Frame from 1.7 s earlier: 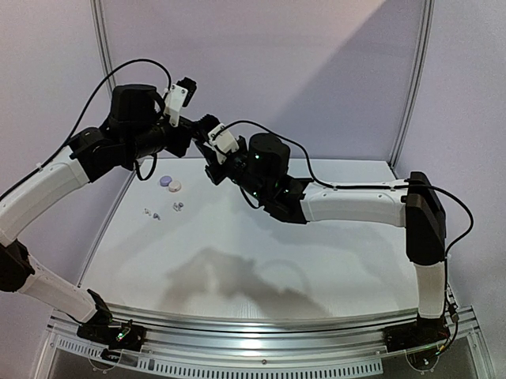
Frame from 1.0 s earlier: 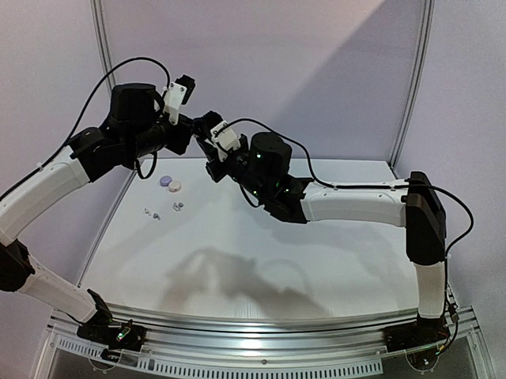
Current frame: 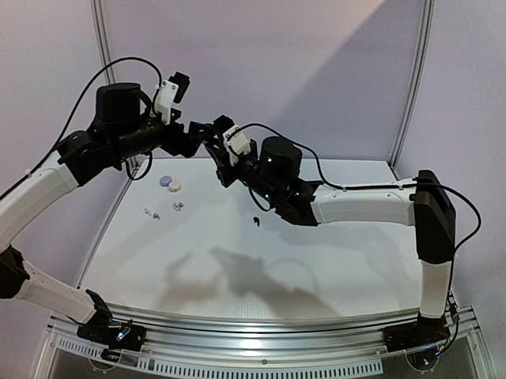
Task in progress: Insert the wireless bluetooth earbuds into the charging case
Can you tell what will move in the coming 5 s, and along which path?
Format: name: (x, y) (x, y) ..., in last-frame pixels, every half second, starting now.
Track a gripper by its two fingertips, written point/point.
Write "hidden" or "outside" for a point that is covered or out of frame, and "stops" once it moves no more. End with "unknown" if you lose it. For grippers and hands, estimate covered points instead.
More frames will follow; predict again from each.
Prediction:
black round charging case: (206, 132) (219, 130) (211, 130) (207, 131) (204, 131) (202, 130) (202, 129) (202, 131) (194, 128) (188, 129) (183, 131)
robot's left gripper: (179, 114)/(209, 128) (176, 127)/(188, 145) (196, 140)/(193, 163) (202, 138)/(200, 149) (201, 139)/(200, 143) (202, 138)/(200, 146) (201, 140)/(200, 146) (201, 139)/(200, 144) (194, 135)/(194, 140) (185, 137)/(187, 141) (182, 138)/(184, 142)
robot's right gripper: (208, 146)/(214, 141) (227, 141)/(231, 136) (215, 143)/(216, 137) (209, 145)/(210, 138) (208, 146)/(209, 140) (208, 143)/(209, 137) (207, 144)/(209, 137) (207, 145)/(208, 139) (208, 150)/(217, 137) (235, 152)/(252, 148) (253, 211)/(269, 206)

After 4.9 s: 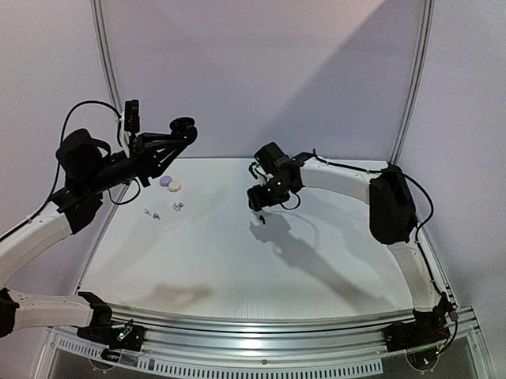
black round charging case: (183, 131) (183, 131) (183, 131) (184, 134) (187, 146) (188, 142) (187, 132) (188, 130) (188, 130) (189, 132) (191, 134)
robot's left gripper: (182, 137)/(183, 142) (182, 138)/(184, 142) (182, 138)/(184, 142) (182, 139)/(184, 143) (185, 155)/(188, 160) (185, 142)/(191, 147) (186, 139)/(192, 143) (187, 137)/(192, 141) (187, 137)/(193, 141) (189, 140)/(194, 144) (190, 141)/(195, 145)
robot's right gripper: (251, 205)/(269, 199) (256, 215)/(265, 212) (257, 218)/(264, 215) (259, 218)/(262, 216) (254, 187)/(257, 185) (197, 101)/(201, 99) (183, 114)/(186, 110) (180, 125)/(183, 121) (181, 122)/(185, 118) (184, 127)/(187, 124) (184, 130)/(188, 126)

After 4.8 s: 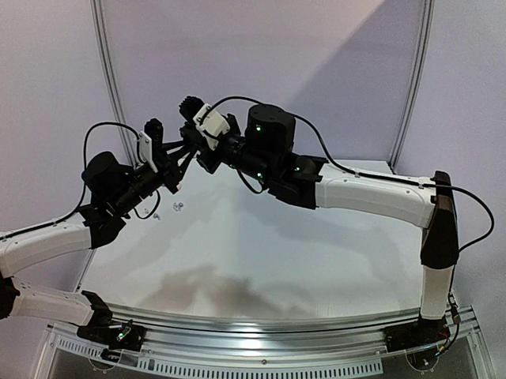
black round charging case: (191, 134) (191, 134) (190, 134) (191, 135) (196, 141) (200, 145) (201, 145) (202, 144) (205, 152) (212, 174) (212, 180)
robot's left gripper: (190, 141)/(195, 146) (190, 141)/(195, 145) (189, 140)/(194, 144) (191, 141)/(196, 145) (196, 146)/(200, 150) (200, 151)/(202, 154) (200, 150)/(202, 153) (200, 150)/(203, 154) (202, 154)/(204, 160) (208, 176)/(210, 185) (208, 176)/(209, 184)
robot's right gripper: (184, 129)/(188, 125) (184, 131)/(188, 125) (184, 134)/(188, 128) (183, 132)/(189, 125) (181, 128)/(187, 120) (174, 133)/(186, 117) (166, 138)/(192, 106) (171, 129)/(196, 100) (199, 100)/(213, 83) (200, 134)/(210, 124) (199, 173)/(206, 162)

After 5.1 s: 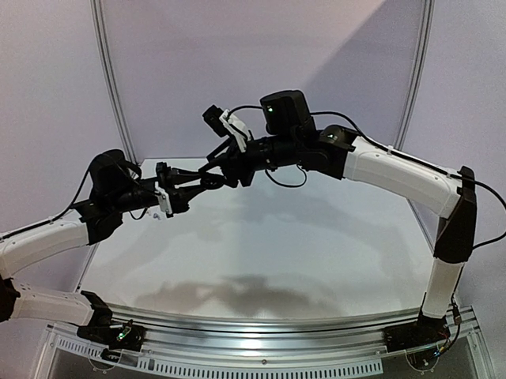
black round charging case: (212, 181) (206, 175) (205, 171) (212, 169) (234, 190) (256, 211) (279, 232) stops
robot's left gripper: (207, 175)/(209, 183) (204, 176)/(204, 183) (203, 174)/(203, 180) (198, 158)/(204, 184) (176, 159)/(199, 176) (175, 161)/(198, 178) (175, 161)/(198, 178) (183, 148)/(200, 163) (176, 164)/(189, 177) (176, 176)/(185, 186) (174, 179)/(183, 190)
robot's right gripper: (200, 174)/(208, 160) (214, 167)/(222, 147) (206, 177)/(208, 170) (212, 172)/(214, 167) (269, 206)/(273, 208) (279, 230)/(288, 234) (283, 218)/(303, 222) (281, 171)/(305, 172) (279, 170)/(302, 169) (273, 163)/(296, 160) (274, 165)/(296, 162)

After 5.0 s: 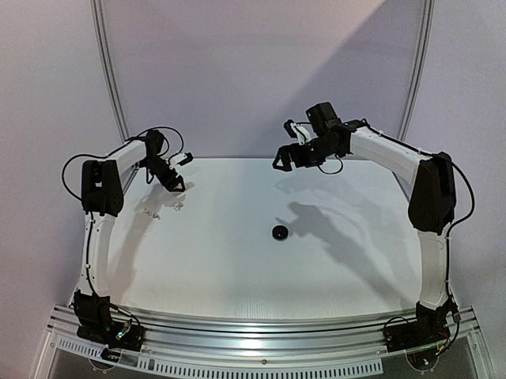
pink round charging case: (175, 186) (175, 186) (175, 186) (175, 186) (175, 187) (188, 139) (196, 168) (195, 173) (195, 171) (195, 170) (199, 173)
robot's left gripper: (174, 179)/(183, 190) (173, 179)/(182, 189) (173, 181)/(182, 189) (174, 184)/(181, 191) (176, 185)/(182, 192) (188, 136)/(190, 149) (196, 157)/(194, 179) (197, 162)/(196, 185) (197, 160)/(196, 183) (196, 158)/(195, 183) (174, 151)/(180, 188)
robot's right gripper: (274, 166)/(296, 162) (273, 164)/(295, 161) (273, 165)/(295, 162) (273, 165)/(295, 162) (272, 164)/(295, 162) (265, 143)/(287, 144) (204, 155)/(225, 152) (196, 164)/(210, 161) (192, 177)/(202, 174) (193, 177)/(197, 176) (206, 176)/(209, 173)

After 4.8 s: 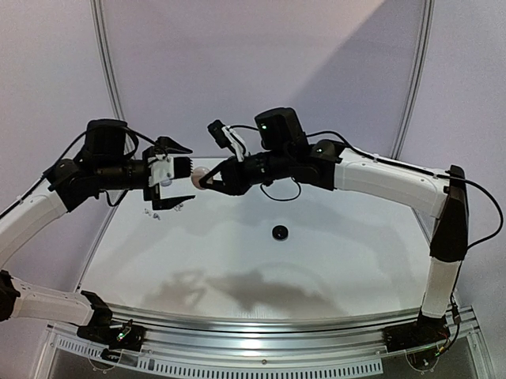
pink round charging case: (202, 178) (194, 165) (186, 152) (184, 153) (185, 163) (185, 173) (187, 182) (187, 183) (182, 166) (178, 156) (178, 155)
robot's left gripper: (190, 152)/(192, 195) (183, 167)/(180, 189) (182, 156)/(178, 171) (182, 158)/(180, 167) (181, 160)/(180, 164) (183, 171)/(182, 178) (184, 186)/(184, 194) (185, 189)/(184, 197) (179, 170)/(178, 176) (177, 164)/(176, 169) (178, 163)/(177, 169)
robot's right gripper: (201, 185)/(204, 182) (195, 156)/(197, 152) (183, 157)/(185, 152) (181, 162)/(183, 156) (179, 167)/(185, 152) (182, 175)/(190, 159) (184, 179)/(191, 163) (180, 181)/(190, 155) (190, 174)/(198, 157) (185, 171)/(188, 164) (183, 168)/(185, 163)

